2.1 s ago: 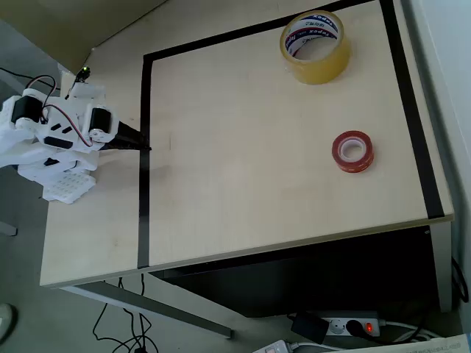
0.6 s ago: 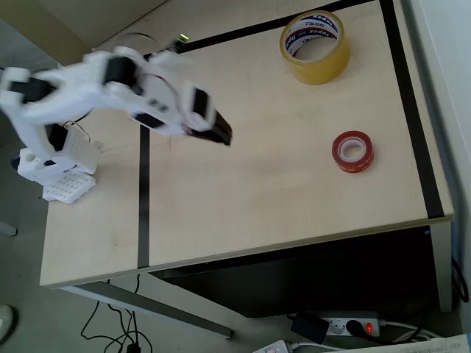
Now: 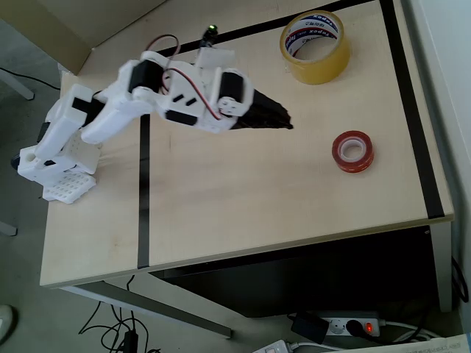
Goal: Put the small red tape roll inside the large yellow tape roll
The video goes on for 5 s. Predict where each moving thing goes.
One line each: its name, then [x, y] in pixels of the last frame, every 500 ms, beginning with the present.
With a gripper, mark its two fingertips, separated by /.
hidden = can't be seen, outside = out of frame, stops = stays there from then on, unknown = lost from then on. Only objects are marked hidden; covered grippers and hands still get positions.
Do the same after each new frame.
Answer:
small red tape roll: [352, 152] [352, 152] [352, 152] [352, 152] [349, 152] [328, 154] [292, 153] [266, 142] [262, 140] stops
gripper: [291, 124]/[291, 124] [325, 124]/[325, 124] [338, 135]/[338, 135] [346, 145]/[346, 145] [342, 147]/[342, 147] [317, 149]/[317, 149] [280, 147]/[280, 147] [255, 129]/[255, 129] [253, 113]/[264, 107] [271, 124]/[287, 115] [280, 132]/[298, 123]

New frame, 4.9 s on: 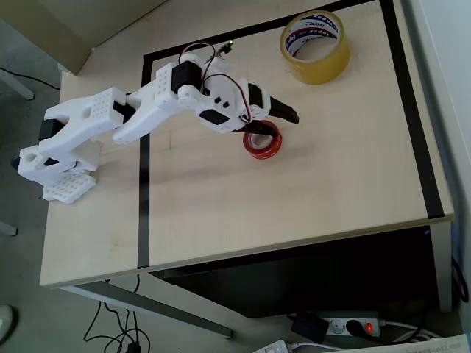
small red tape roll: [262, 140] [262, 140] [262, 140] [262, 140] [261, 140] [264, 106] [267, 64] [280, 43] [300, 35] [308, 47] [312, 52]
gripper: [280, 133]/[298, 123] [277, 133]/[295, 123] [271, 127]/[288, 118] [263, 127]/[281, 118] [261, 138]/[280, 130] [267, 142]/[273, 139] [278, 78]/[283, 73] outside [309, 23]/[311, 16] [306, 28]/[310, 12] [265, 82]/[265, 82]

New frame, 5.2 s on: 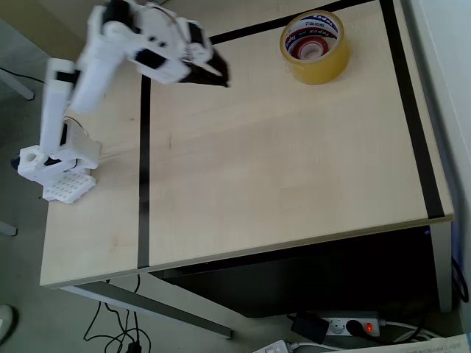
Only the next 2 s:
gripper: [231, 82]/[231, 82] [179, 101]/[179, 101] [152, 101]/[152, 101] [148, 118]/[148, 118] [155, 141]/[155, 141]

